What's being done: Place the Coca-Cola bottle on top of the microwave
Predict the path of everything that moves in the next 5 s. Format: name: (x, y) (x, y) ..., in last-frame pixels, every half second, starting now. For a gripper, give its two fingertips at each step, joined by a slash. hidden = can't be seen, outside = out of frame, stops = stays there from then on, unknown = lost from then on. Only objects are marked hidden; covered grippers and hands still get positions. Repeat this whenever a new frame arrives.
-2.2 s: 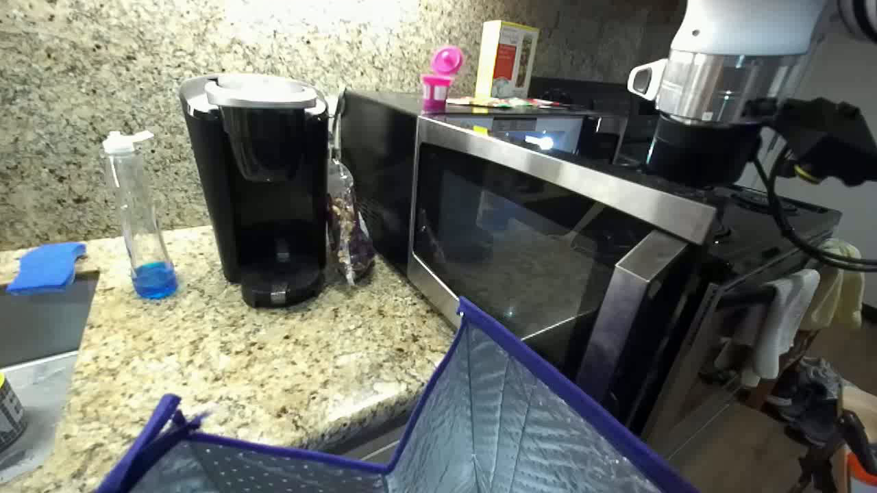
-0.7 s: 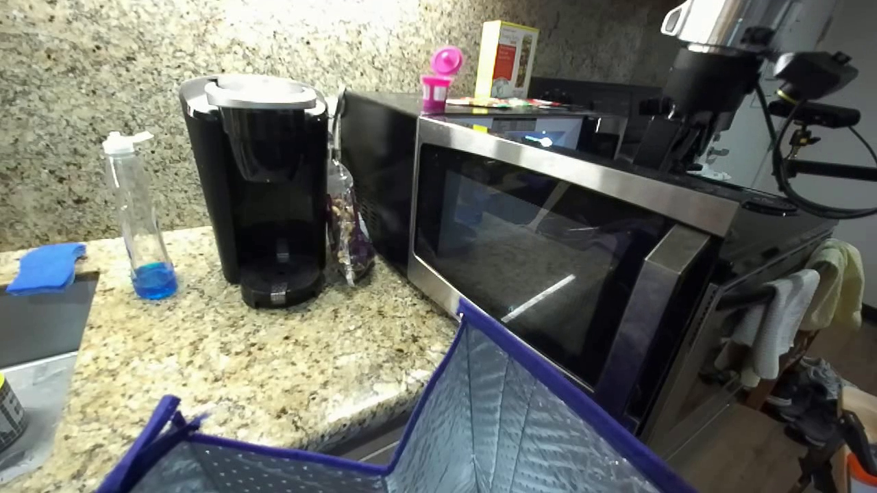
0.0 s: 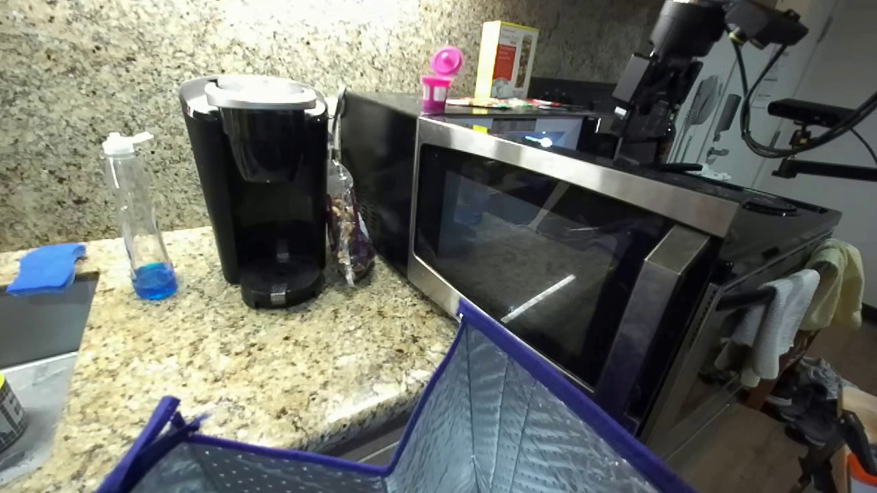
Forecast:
black robot gripper: (606, 142)/(647, 144) (595, 132)/(637, 135) (593, 127)/(636, 130) (593, 127)/(636, 130) (594, 129)/(637, 132) (592, 132)/(635, 137) (580, 146)/(623, 150) (567, 161)/(613, 168) (561, 167)/(609, 178) (565, 169)/(607, 183) (577, 163)/(603, 172)

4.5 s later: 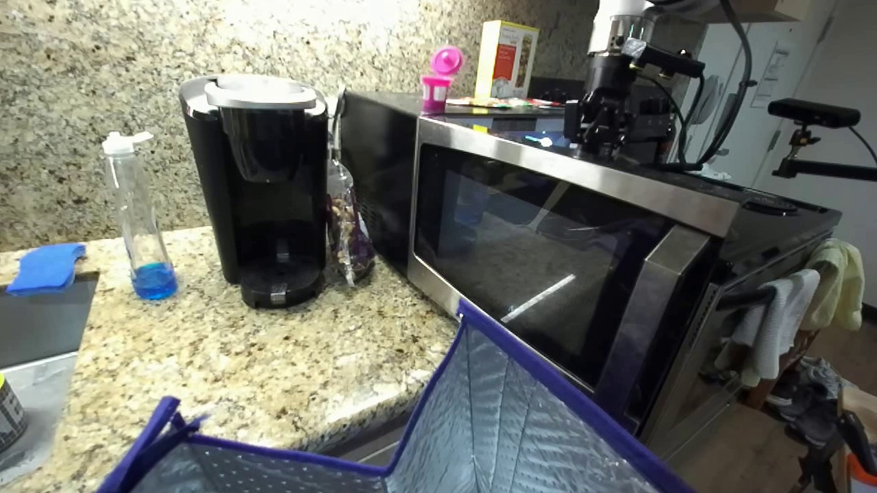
Coca-Cola bottle: hidden hidden (582, 216) (589, 166) (595, 115) (598, 74) (595, 55) (592, 36) (581, 32) (566, 34) (561, 41)
black robot gripper: (565, 170)/(607, 183) (576, 163)/(604, 173) (588, 156)/(600, 162) (597, 100)/(609, 105) (605, 44)/(619, 49) (611, 7)/(625, 11) outside outside outside outside outside

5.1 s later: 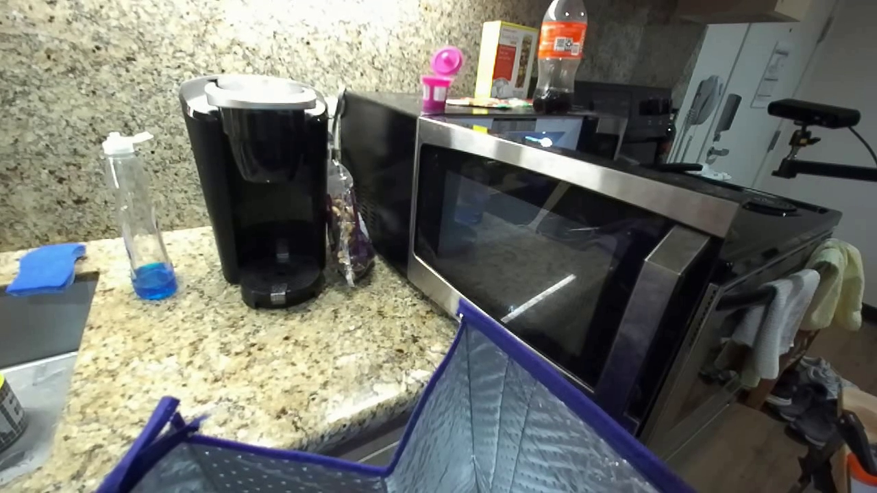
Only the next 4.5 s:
black robot gripper: outside outside outside outside outside outside outside (590, 30)/(637, 36) (588, 119)/(638, 124) (628, 200)/(673, 203)

